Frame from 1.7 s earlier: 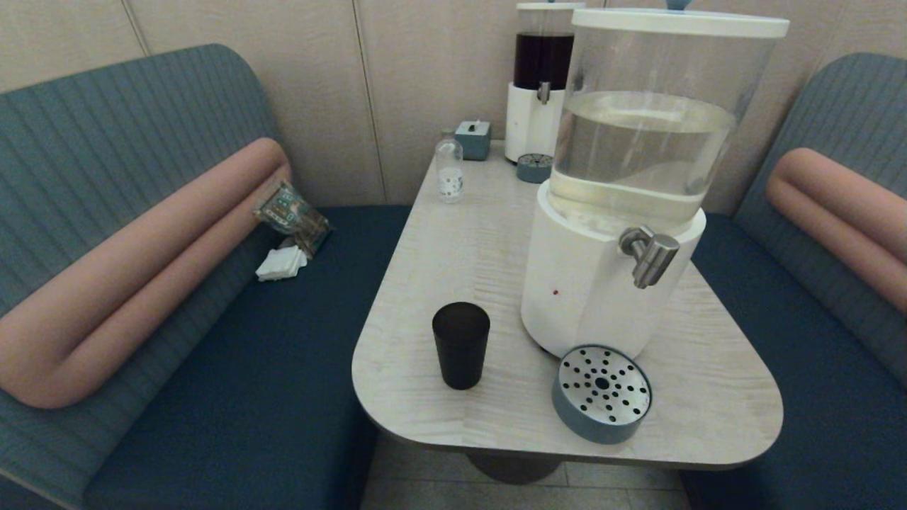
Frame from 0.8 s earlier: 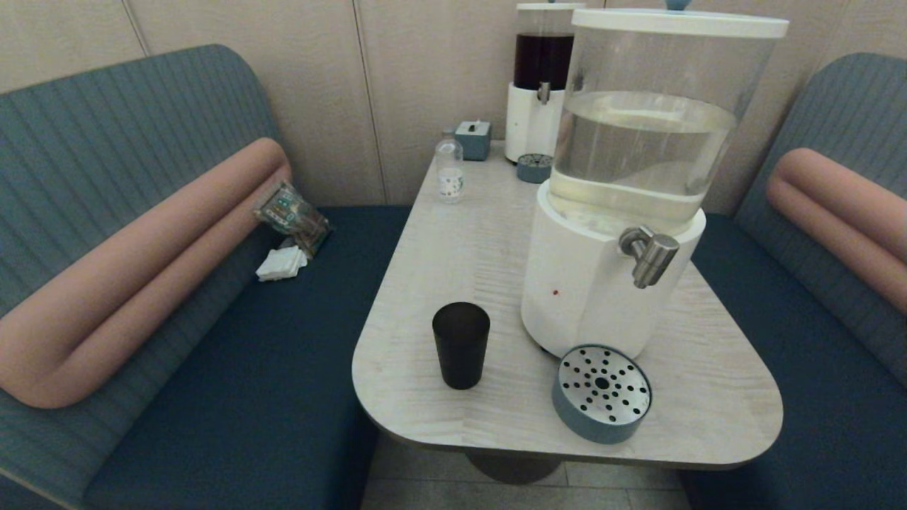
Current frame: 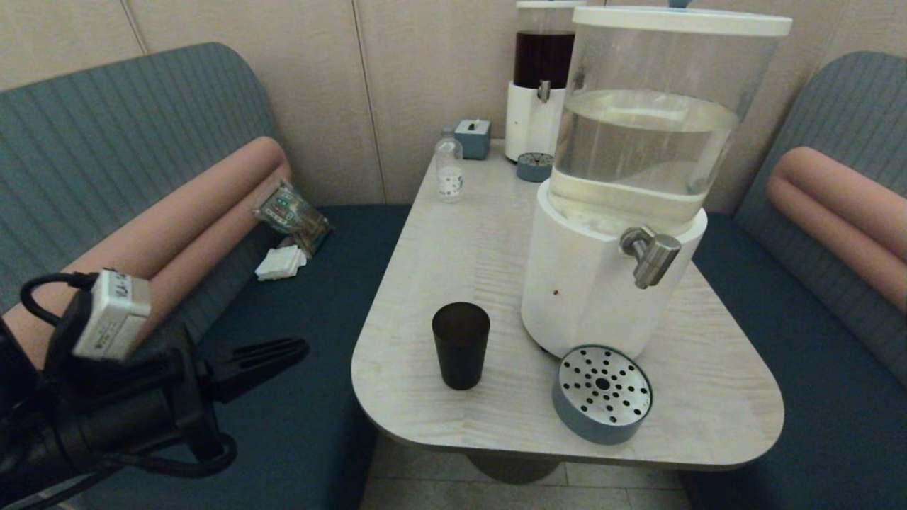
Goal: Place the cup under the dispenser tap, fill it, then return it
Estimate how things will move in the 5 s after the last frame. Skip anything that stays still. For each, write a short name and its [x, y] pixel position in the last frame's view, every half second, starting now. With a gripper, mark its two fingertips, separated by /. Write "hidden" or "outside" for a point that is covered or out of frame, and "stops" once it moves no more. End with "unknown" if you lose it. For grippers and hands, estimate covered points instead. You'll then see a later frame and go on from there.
black cup: [461, 344] [461, 344] [461, 344] [461, 344] [461, 344] [461, 343] [461, 330] [470, 331] [536, 345] [566, 343] [590, 338]
left gripper: [300, 341]/[309, 348] [347, 344]/[359, 380] [390, 342]/[404, 401] [417, 332]/[431, 391] [429, 327]/[444, 383] [454, 318]/[469, 373] [456, 315]/[471, 364] [467, 321]/[484, 361] [526, 335]/[552, 387] [556, 334]/[582, 384] [581, 331]/[606, 376]

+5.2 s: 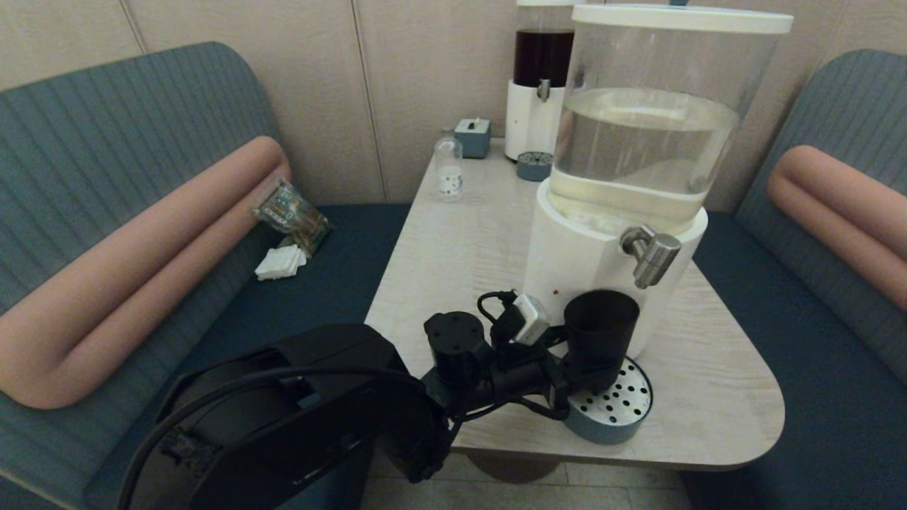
black cup: [598, 339] [612, 347] [621, 352] stops
left gripper: [590, 331]/[614, 375] [601, 337]/[624, 383] [607, 347]/[632, 396] [608, 345]/[639, 405] [578, 362]/[623, 437] [525, 381]/[562, 447] [363, 270]/[375, 285] outside outside outside outside

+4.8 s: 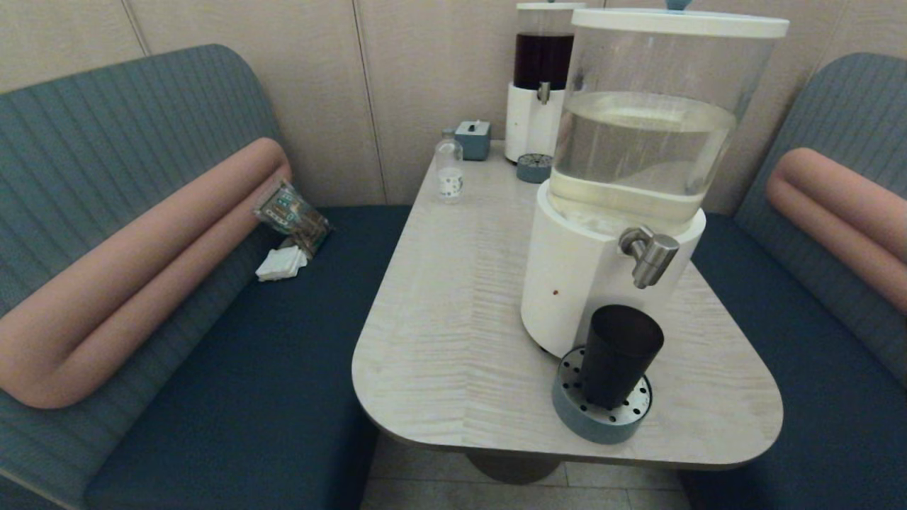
right gripper: outside outside outside outside outside outside outside [753, 198]/[754, 204] [706, 209]/[707, 215] [670, 221]/[672, 226] [658, 228]/[659, 232]

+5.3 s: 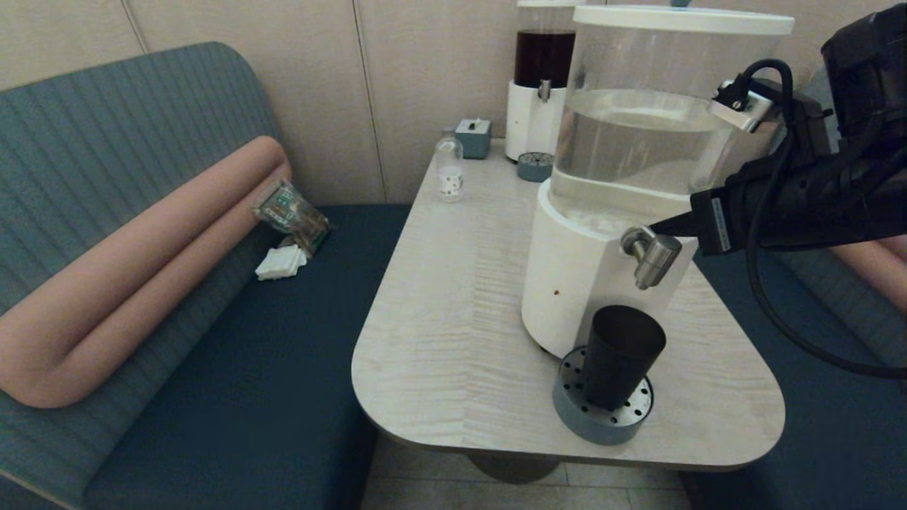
right gripper: [648, 225]/[649, 229] [632, 222]/[633, 226] [638, 216]/[639, 221] [656, 210]/[657, 215] [701, 207]/[703, 213] [775, 207]/[778, 213] outside outside outside outside outside

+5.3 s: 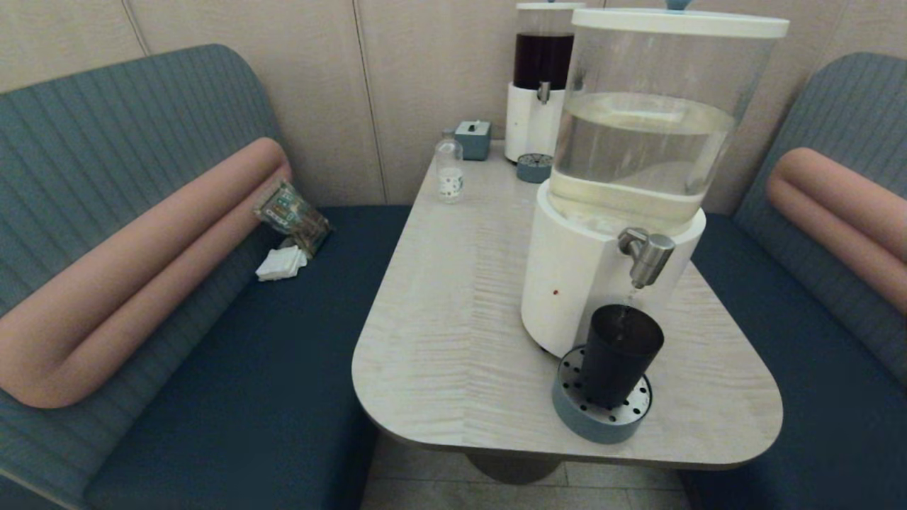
left gripper: outside outside outside outside outside outside [310, 133]/[314, 142] [475, 258]/[479, 263] [558, 259]/[563, 263] [592, 244]/[598, 250] [606, 251]/[612, 256]

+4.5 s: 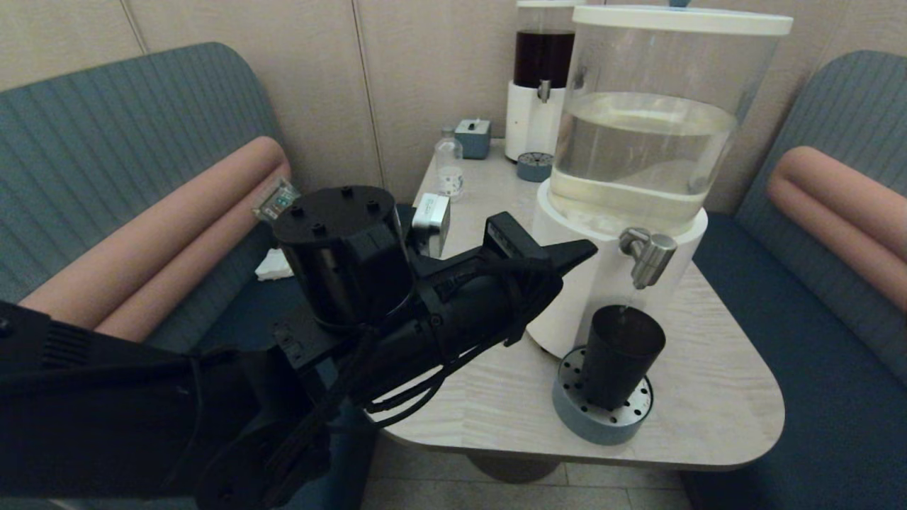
left gripper: [591, 244]/[597, 249] [606, 252]/[611, 256] [615, 246]/[619, 251] [628, 237]/[633, 241] [635, 236]/[639, 240] [641, 235]/[645, 239] [647, 231]/[651, 236] [652, 228]/[656, 234] [646, 235]/[651, 239] [597, 231]/[601, 237] [498, 201]/[504, 207]

